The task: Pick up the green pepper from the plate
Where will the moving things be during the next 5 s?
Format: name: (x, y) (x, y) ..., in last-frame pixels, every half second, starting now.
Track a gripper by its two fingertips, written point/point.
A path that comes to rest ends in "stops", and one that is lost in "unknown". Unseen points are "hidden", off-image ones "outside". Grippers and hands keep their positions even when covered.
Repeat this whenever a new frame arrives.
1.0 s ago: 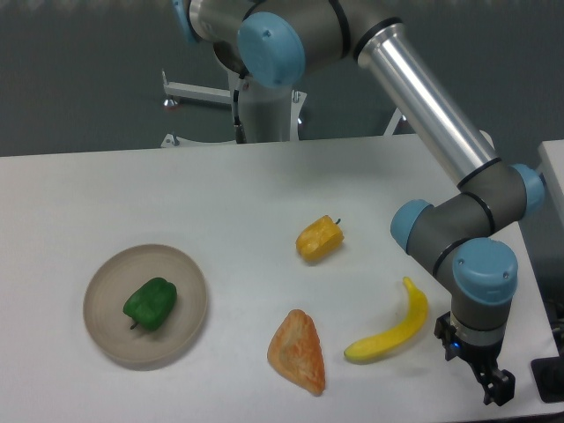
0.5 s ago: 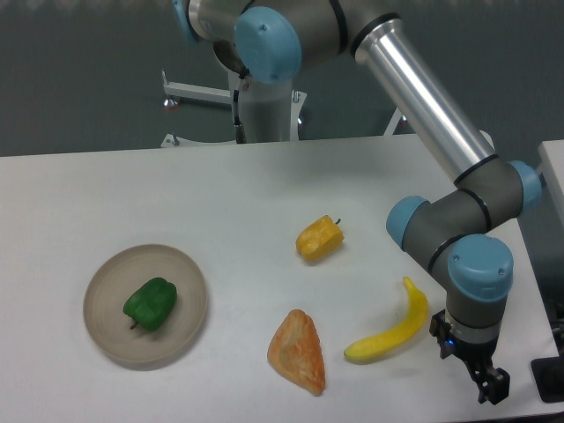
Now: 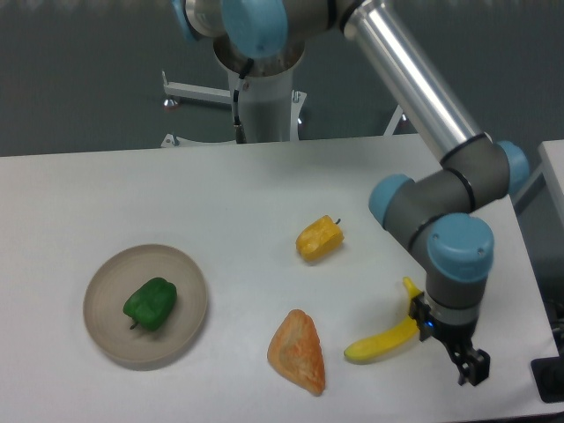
gripper: (467, 383)/(429, 341) (387, 329)/(345, 295) (275, 296)/(230, 274) (216, 293)/(168, 274) (177, 300)/(133, 279) (171, 303)/(128, 281) (173, 303)/(131, 281) (176, 306)/(134, 285) (172, 306)/(131, 285) (161, 303)/(141, 293) (159, 302)/(142, 293)

